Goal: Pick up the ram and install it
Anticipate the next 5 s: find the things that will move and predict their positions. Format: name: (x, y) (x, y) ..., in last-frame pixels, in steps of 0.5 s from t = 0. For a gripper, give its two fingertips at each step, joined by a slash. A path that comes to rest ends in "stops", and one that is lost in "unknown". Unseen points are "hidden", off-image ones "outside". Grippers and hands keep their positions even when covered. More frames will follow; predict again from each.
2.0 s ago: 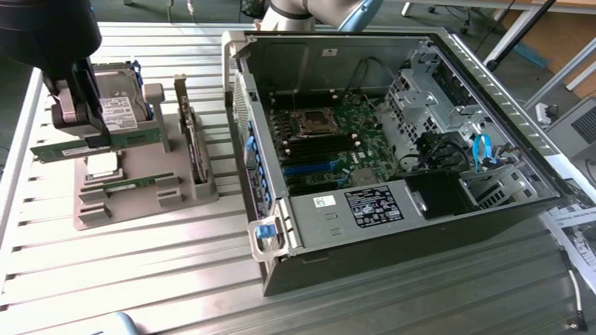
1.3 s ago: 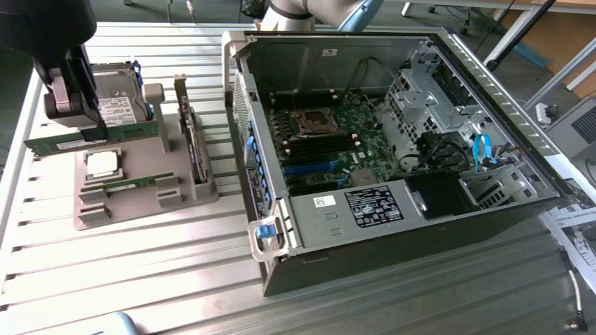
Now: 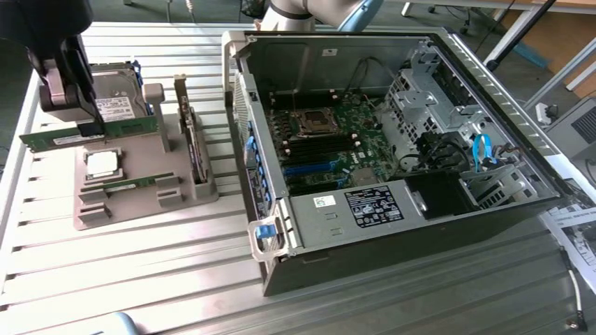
green RAM stick: (90, 134) (89, 132) (87, 130) (86, 128) (83, 124) (81, 121) (78, 116) (75, 112) (73, 108) (70, 104) (66, 100)
gripper: (75, 139)/(74, 140) (74, 137)/(73, 138) (72, 135)/(72, 136) (71, 132)/(70, 134) (69, 129)/(68, 131) (66, 125)/(66, 126) (64, 121)/(63, 123) (61, 117)/(61, 118) (59, 113)/(58, 114) (57, 110)/(56, 111) (54, 105)/(53, 107)

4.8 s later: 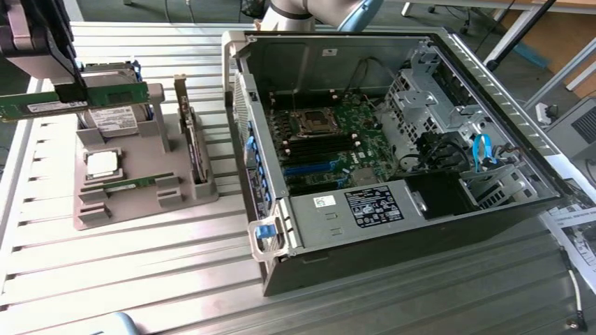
green RAM stick: (68, 101) (64, 97) (61, 92) (58, 87) (55, 83) (53, 79) (51, 76) (52, 76) (56, 76) (64, 76) (72, 76)
gripper: (56, 107)/(55, 108) (53, 102)/(52, 104) (50, 98)/(49, 100) (47, 94)/(46, 95) (45, 90)/(44, 92) (43, 87)/(42, 88) (41, 83)/(40, 85) (41, 83)/(39, 84) (43, 83)/(42, 85) (49, 84)/(48, 85) (54, 84)/(53, 85)

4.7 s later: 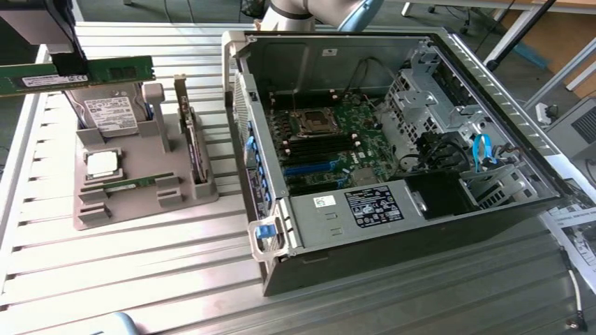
green RAM stick: (67, 76) (75, 76) (82, 76) (89, 76) (96, 76) (102, 75) (108, 75) (114, 75) (120, 75) (125, 75) (130, 75)
gripper: (51, 84)/(50, 85) (56, 84)/(55, 85) (63, 85)/(62, 86) (67, 85)/(66, 86) (72, 85)/(71, 87) (76, 86)/(75, 87) (81, 86)/(80, 88) (86, 87)/(85, 88) (90, 87)/(89, 88) (94, 87)/(93, 89) (97, 88)/(96, 89)

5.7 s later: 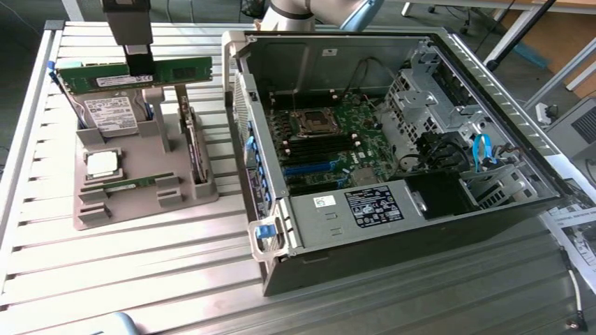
green RAM stick: (137, 75) (143, 75) (150, 75) (154, 75) (159, 75) (164, 75) (169, 75) (174, 75) (180, 75) (184, 75) (187, 75)
gripper: (103, 88)/(102, 89) (107, 88)/(106, 90) (112, 89)/(111, 90) (115, 89)/(115, 90) (119, 89)/(119, 91) (123, 90)/(123, 91) (127, 90)/(127, 91) (132, 90)/(131, 92) (137, 91)/(137, 92) (140, 91)/(140, 92) (143, 91)/(142, 92)

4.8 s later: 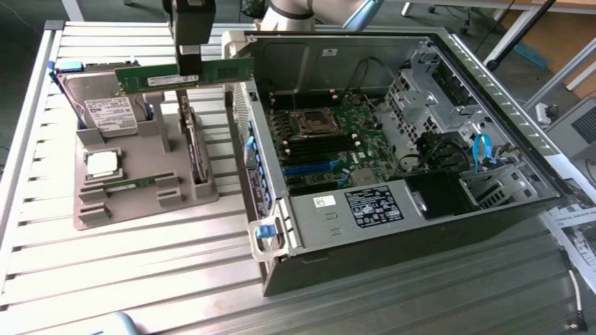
green RAM stick: (186, 75) (189, 75) (192, 75) (195, 75) (198, 75) (200, 75) (202, 75) (206, 75) (210, 75) (214, 75) (218, 75)
gripper: (142, 91)/(141, 92) (144, 91)/(144, 92) (148, 91)/(147, 93) (150, 91)/(149, 93) (152, 91)/(151, 93) (155, 92)/(154, 93) (157, 92)/(157, 93) (160, 92)/(160, 93) (164, 92)/(163, 93) (167, 92)/(167, 94) (170, 92)/(170, 94)

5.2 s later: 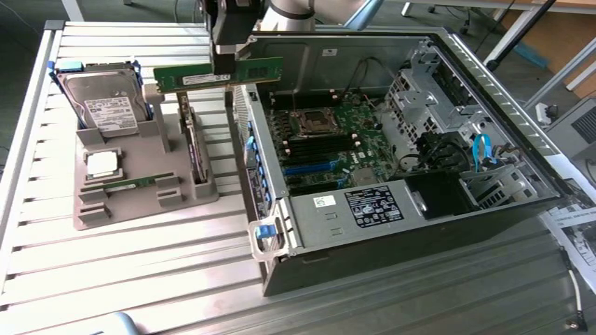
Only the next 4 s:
green RAM stick: (220, 75) (224, 75) (227, 75) (229, 75) (233, 75) (236, 75) (239, 75) (243, 75) (246, 75)
gripper: (172, 93)/(171, 94) (175, 93)/(175, 94) (178, 93)/(178, 94) (181, 93)/(180, 94) (183, 93)/(183, 95) (186, 93)/(186, 95) (189, 94)/(189, 95) (192, 94)/(192, 95) (196, 94)/(195, 95)

